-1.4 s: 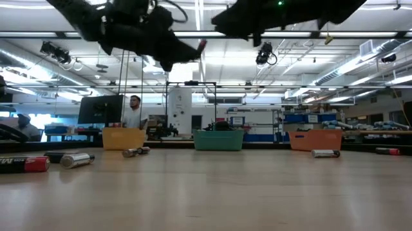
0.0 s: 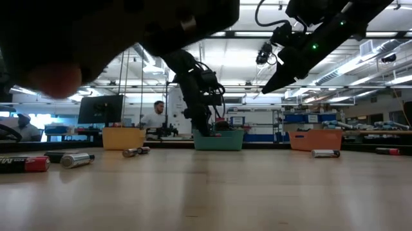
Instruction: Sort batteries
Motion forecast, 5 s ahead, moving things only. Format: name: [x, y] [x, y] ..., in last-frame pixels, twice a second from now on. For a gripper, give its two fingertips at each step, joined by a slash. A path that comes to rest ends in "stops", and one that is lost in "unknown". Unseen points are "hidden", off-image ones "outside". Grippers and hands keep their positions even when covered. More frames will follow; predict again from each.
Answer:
robot's left gripper: [208, 138]/[207, 138] [205, 140]/[204, 140] [210, 117]/[210, 117] [228, 99]/[228, 99] [257, 76]/[257, 76] [253, 74]/[253, 74] [200, 65]/[200, 65] [130, 95]/[130, 95] [63, 101]/[59, 99] [61, 136]/[41, 135] [65, 160]/[46, 162]
robot's right gripper: [263, 93]/[263, 93] [263, 94]/[263, 94] [265, 92]/[266, 92] [267, 82]/[268, 82] [262, 80]/[262, 80] [269, 95]/[270, 95] [268, 90]/[268, 90] stops

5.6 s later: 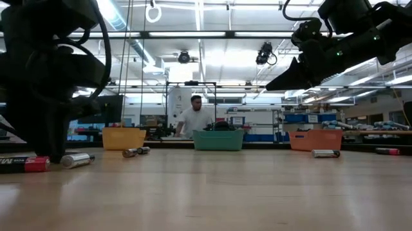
black and copper battery: [63, 157] [105, 102] [183, 40] [190, 22] [194, 17] [200, 20] [219, 39] [277, 78] hidden hidden hidden
robot's left gripper: [49, 161]/[44, 161] [111, 105]/[109, 104] [185, 46]/[184, 44] [191, 27]/[191, 25] [199, 22]/[199, 20] [203, 22]/[203, 20] [201, 48]/[203, 44] [199, 62]/[201, 59] [198, 65]/[201, 63] stops
robot's right gripper: [266, 89]/[266, 89] [265, 89]/[265, 89] [228, 59]/[228, 61] [196, 10]/[197, 20] [194, 6]/[196, 17] [195, 12]/[196, 16] [206, 26]/[207, 28] [281, 87]/[284, 87] [299, 129]/[302, 128] [303, 143]/[307, 142] [308, 128]/[315, 127]

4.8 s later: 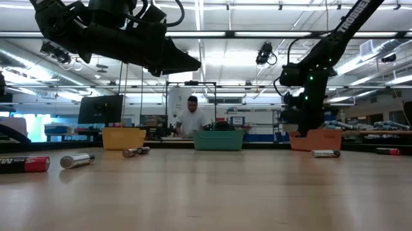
red and black battery: [388, 151] [388, 151] [388, 151] [388, 151] [388, 151] [388, 151] [378, 147] [314, 129] [245, 116] hidden hidden
robot's left gripper: [198, 68]/[200, 65] [198, 68]/[200, 65] [198, 68]/[200, 65] [198, 67]/[200, 65] [198, 68]/[200, 65] [198, 68]/[200, 65] [198, 68]/[200, 65] [198, 67]/[200, 64] [189, 74]/[191, 72] stops
robot's right gripper: [302, 138]/[308, 137] [334, 121]/[340, 120] [377, 137]/[382, 135] [377, 147]/[384, 145] [387, 154]/[394, 151] [384, 156]/[388, 154] [375, 153]/[377, 152] [317, 133]/[319, 134] [234, 110]/[236, 110] [222, 132]/[224, 132] [224, 136]/[226, 136]

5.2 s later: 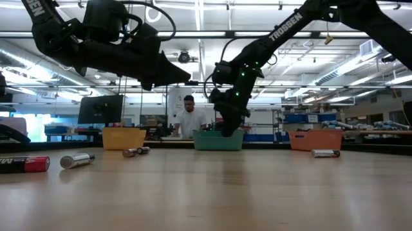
black and copper battery: [144, 150] [144, 150] [144, 150] [144, 150] [145, 150] [155, 141] [193, 95] [232, 49] [235, 16] hidden hidden
robot's left gripper: [189, 79]/[190, 77] [189, 83]/[190, 81] [170, 118]/[170, 117] [142, 143]/[149, 141] [138, 156]/[146, 157] [159, 143]/[161, 144] [212, 73]/[213, 71] [235, 47]/[235, 45] [237, 8]/[237, 5] outside outside
robot's right gripper: [223, 136]/[225, 136] [228, 123]/[229, 123] [243, 98]/[243, 98] [253, 78]/[253, 78] [253, 79]/[253, 79] [258, 78]/[258, 78] [258, 79]/[258, 79] [250, 51]/[251, 54] [248, 12]/[249, 23] [250, 1]/[249, 13] [250, 3]/[250, 10]

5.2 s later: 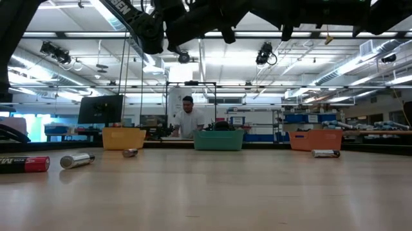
black and copper battery: hidden [256, 13] [273, 44] [296, 89] hidden hidden hidden hidden hidden hidden hidden
robot's left gripper: outside [259, 7]/outside [255, 28]/[255, 20] [250, 47]/[252, 43] [215, 49]/[216, 45] [195, 54]/[197, 51] [195, 57]/[196, 54] [195, 58]/[196, 55] stops
robot's right gripper: [249, 6]/[249, 10] [249, 15]/[249, 18] [263, 34]/[264, 36] [299, 103]/[302, 103] [314, 138]/[317, 138] [312, 144]/[316, 143] [313, 141]/[319, 140] [308, 107]/[309, 107] [347, 92]/[348, 93] outside outside

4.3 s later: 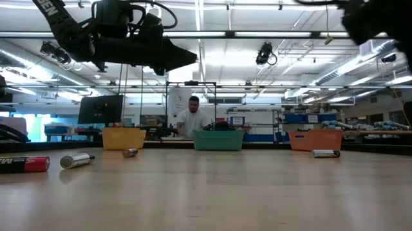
silver and black battery: hidden hidden hidden hidden hidden hidden hidden [211, 7] [212, 6] [213, 4] [208, 18]
robot's left gripper: [195, 60]/[196, 57] [195, 60]/[197, 57] [195, 61]/[197, 58] [195, 60]/[197, 57] [195, 62]/[196, 59] [178, 70]/[180, 67] [182, 28]/[178, 20] [205, 11]/outside [215, 3]/outside outside [215, 5]/[214, 2]
robot's right gripper: outside outside outside outside outside [345, 110]/[347, 110] [218, 38]/[219, 41] [212, 15]/[212, 17] [212, 14]/[212, 16] [212, 13]/[212, 15] [213, 22]/[215, 28]

